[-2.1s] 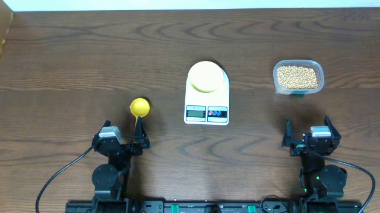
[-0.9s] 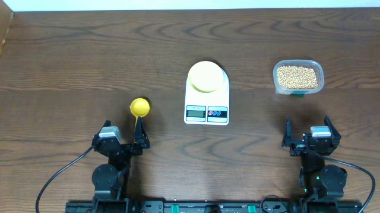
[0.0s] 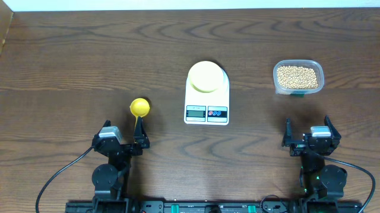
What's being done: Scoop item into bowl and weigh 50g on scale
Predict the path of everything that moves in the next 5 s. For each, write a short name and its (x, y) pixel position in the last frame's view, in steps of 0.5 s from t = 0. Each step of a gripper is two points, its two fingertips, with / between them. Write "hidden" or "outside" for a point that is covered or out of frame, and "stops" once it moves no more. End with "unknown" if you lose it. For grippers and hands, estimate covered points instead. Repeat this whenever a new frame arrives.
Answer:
robot's left gripper: (110, 121)/(139, 118) (110, 121)/(139, 118) (110, 121)/(139, 118) (113, 121)/(142, 119) (113, 118)/(142, 118) (105, 111)/(137, 111) (107, 102)/(138, 99) (107, 101)/(139, 96) (107, 101)/(139, 95) (114, 104)/(145, 98) (118, 106)/(148, 102)

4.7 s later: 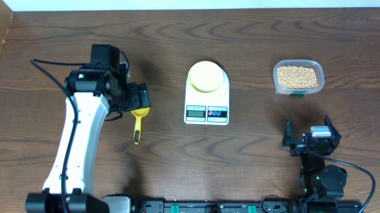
robot's left gripper: (117, 105)/(147, 100) (118, 105)/(148, 103) (114, 103)/(143, 105) (110, 101)/(140, 103) (116, 99)/(144, 104) (113, 102)/(140, 106) (113, 97)/(140, 102) (115, 99)/(141, 104) (115, 100)/(141, 104) (116, 101)/(142, 106) (117, 103)/(142, 108)

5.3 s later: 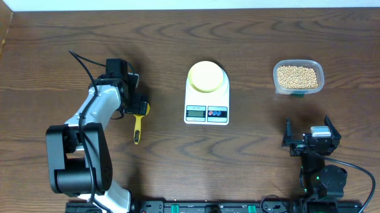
yellow measuring scoop: (139, 116) (139, 116) (139, 116) (139, 116) (139, 116) (139, 116) (139, 116) (141, 115) (144, 115) (143, 107) (139, 83)
robot's left gripper: (117, 103)/(142, 107) (116, 102)/(141, 106) (123, 103)/(134, 105) (122, 102)/(138, 105) (123, 103)/(141, 107) (125, 103)/(139, 106) (130, 104)/(134, 105) (132, 105)/(133, 105) (136, 105)/(137, 105) (135, 103)/(136, 104) (122, 67)/(123, 67)

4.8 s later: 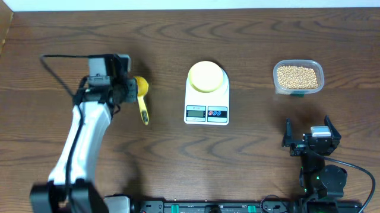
yellow measuring scoop: (141, 95) (136, 64) (125, 52) (115, 47) (110, 48) (104, 48) (104, 48) (103, 47) (102, 47) (105, 46) (119, 42)
robot's left gripper: (127, 83)/(128, 83) (119, 58)/(120, 58) (112, 58)/(112, 57) (101, 61)/(101, 60) (96, 64)/(96, 63) (96, 64)/(96, 63) (96, 65)/(96, 64) (95, 62)/(95, 60) (95, 62)/(94, 61) (95, 63)/(95, 62) (105, 61)/(104, 60)
robot's right gripper: (288, 119)/(324, 117) (288, 119)/(324, 117) (288, 119)/(324, 117) (288, 119)/(324, 118) (288, 119)/(324, 117) (289, 118)/(325, 117) (317, 107)/(359, 115) (319, 81)/(364, 85) (272, 13)/outside (239, 12)/outside (205, 29)/(212, 9)

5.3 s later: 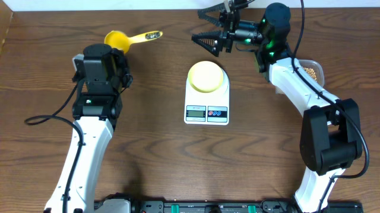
yellow measuring scoop: (128, 40) (141, 39) (155, 38) (160, 37) (161, 38) (162, 38) (162, 38) (162, 38) (196, 11) (225, 1) (233, 0)
robot's left gripper: (119, 53)/(119, 52) (138, 48)/(138, 47) (146, 48)/(145, 47) (147, 48)/(147, 47) (147, 48)/(147, 47) (150, 48)/(150, 47) (150, 48)/(150, 47) (150, 62)/(151, 36) (150, 67)/(151, 41) (150, 73)/(151, 45) (146, 73)/(157, 47)
robot's right gripper: (193, 37)/(199, 15) (193, 36)/(198, 16) (182, 50)/(183, 34) (181, 49)/(181, 38) (181, 47)/(181, 40) (181, 43)/(181, 39) (181, 40)/(181, 40) (182, 38)/(182, 38) (215, 15)/(215, 15) (246, 3)/(246, 3) (246, 3)/(246, 3)

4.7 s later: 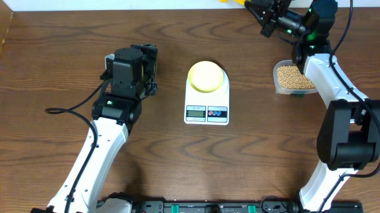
yellow measuring scoop: (233, 0) (233, 0) (237, 0) (241, 0) hidden (237, 0) (237, 2) (236, 4) stops
robot's left gripper: (149, 73)/(152, 45) (141, 82)/(158, 59) (125, 95)/(144, 73) (119, 92)/(148, 80) (119, 92)/(148, 81) (120, 92)/(149, 81) (134, 90)/(165, 87) (159, 87)/(189, 94) (171, 83)/(198, 94) (183, 88)/(208, 103) (187, 94)/(211, 108)
robot's right gripper: (246, 3)/(246, 3) (246, 3)/(246, 3) (248, 1)/(248, 1) outside outside (250, 2)/(250, 2) (249, 5)/(249, 5) (248, 11)/(248, 11) stops

